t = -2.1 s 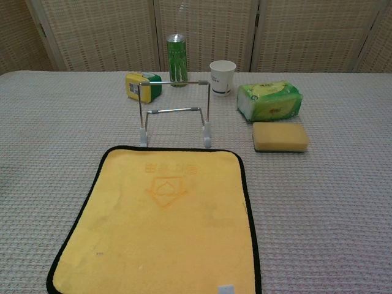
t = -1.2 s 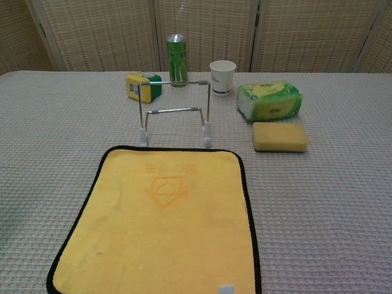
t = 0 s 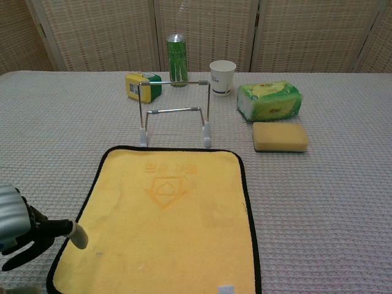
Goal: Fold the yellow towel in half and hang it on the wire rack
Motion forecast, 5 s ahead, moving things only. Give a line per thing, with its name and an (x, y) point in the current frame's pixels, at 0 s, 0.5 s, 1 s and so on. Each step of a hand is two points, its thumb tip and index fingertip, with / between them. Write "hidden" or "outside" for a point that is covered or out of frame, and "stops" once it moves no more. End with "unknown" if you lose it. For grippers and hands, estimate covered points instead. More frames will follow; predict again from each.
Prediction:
left robot hand: (40, 290)/(83, 246) (55, 293)/(92, 259) (64, 293)/(97, 262) (70, 291)/(99, 259) (77, 279)/(93, 255) (79, 270)/(84, 262) (78, 262)/(81, 256) (76, 263)/(78, 257) (75, 265)/(77, 258) (72, 267)/(74, 260) (69, 268)/(72, 261)
right robot hand: outside outside outside outside outside outside (391, 196)/(358, 131) (318, 277)/(277, 237) (279, 293)/(239, 276) (255, 293)/(235, 285) (243, 293)/(233, 284)

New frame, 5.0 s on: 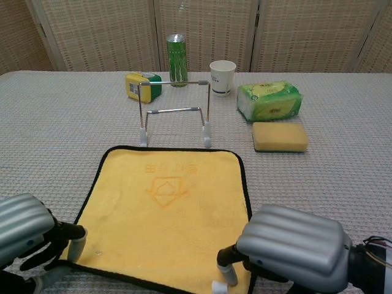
yellow towel with dark backing: (165, 219) (164, 216) (162, 201) (163, 192) (168, 184) (171, 179) (171, 177) (171, 174) stops
left robot hand: (69, 268)/(72, 261) (67, 256)/(69, 249) (75, 223)/(76, 215) (92, 190)/(93, 182) (108, 169)/(110, 161) (113, 161)/(123, 151) (101, 151)/(119, 124) (78, 142)/(97, 105) (62, 142)/(82, 103) (54, 142)/(74, 102) (48, 143)/(69, 103)
right robot hand: (243, 293)/(233, 284) (238, 282)/(233, 269) (233, 229)/(229, 217) (232, 192)/(228, 181) (234, 173)/(232, 163) (236, 164)/(234, 154) (234, 159)/(232, 149) (228, 152)/(227, 143) (226, 145)/(212, 123) (236, 138)/(213, 105) (246, 151)/(225, 124)

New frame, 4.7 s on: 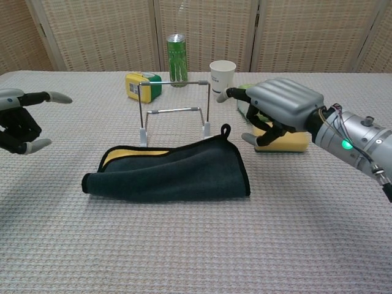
yellow towel with dark backing: (172, 171) (172, 171) (172, 171) (172, 171) (167, 160) (184, 116) (190, 80) (177, 72) (170, 72) (170, 77) (168, 89)
left robot hand: (51, 142)/(72, 101) (46, 144)/(67, 104) (41, 146)/(62, 106) (37, 147)/(58, 107) (35, 145)/(56, 104) (32, 140)/(54, 99) (26, 141)/(48, 100) (16, 148)/(39, 107) (9, 153)/(31, 111) (1, 157)/(24, 115) (0, 160)/(21, 118)
right robot hand: (243, 135)/(219, 100) (248, 162)/(230, 140) (248, 178)/(233, 165) (239, 176)/(226, 165) (230, 145)/(222, 134) (225, 54)/(215, 48) (216, 0)/(207, 0) (197, 1)/(188, 0) (177, 6)/(170, 0) (174, 17)/(165, 2) (167, 21)/(154, 0)

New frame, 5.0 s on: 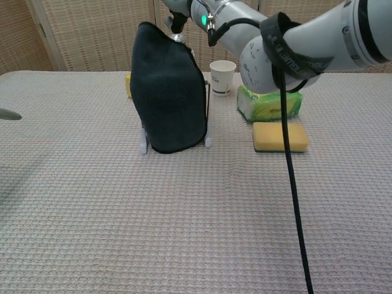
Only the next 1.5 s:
yellow towel with dark backing: (168, 89) (170, 100) (171, 109) (171, 109)
right robot hand: (167, 21)/(154, 0) (217, 27)/(198, 0) (281, 40)/(256, 8) (378, 73)/(347, 39)

